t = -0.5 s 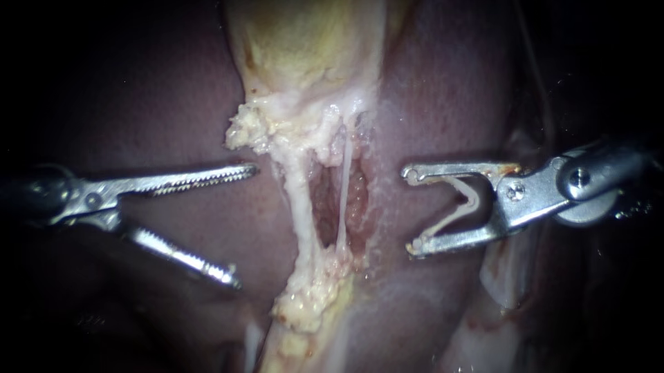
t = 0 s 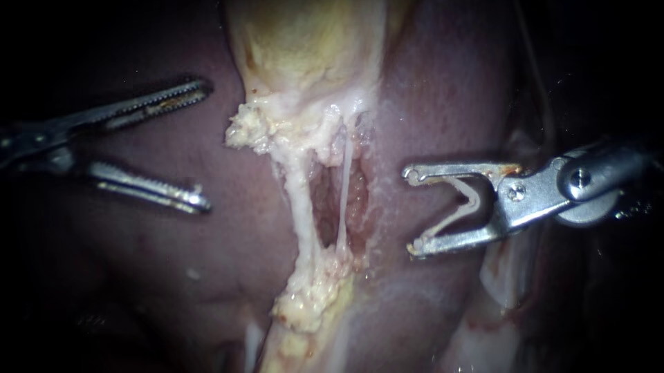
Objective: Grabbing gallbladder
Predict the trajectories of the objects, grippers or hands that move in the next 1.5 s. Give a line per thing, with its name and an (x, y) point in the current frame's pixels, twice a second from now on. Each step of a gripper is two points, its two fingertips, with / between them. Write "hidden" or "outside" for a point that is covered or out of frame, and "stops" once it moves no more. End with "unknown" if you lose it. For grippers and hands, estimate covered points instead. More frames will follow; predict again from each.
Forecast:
yellowish gallbladder: (307, 57) (310, 56) (313, 56) (284, 44)
left gripper: (207, 87)/(207, 205) (264, 85)/(275, 156) (266, 106)/(270, 122) (215, 70)/(218, 79)

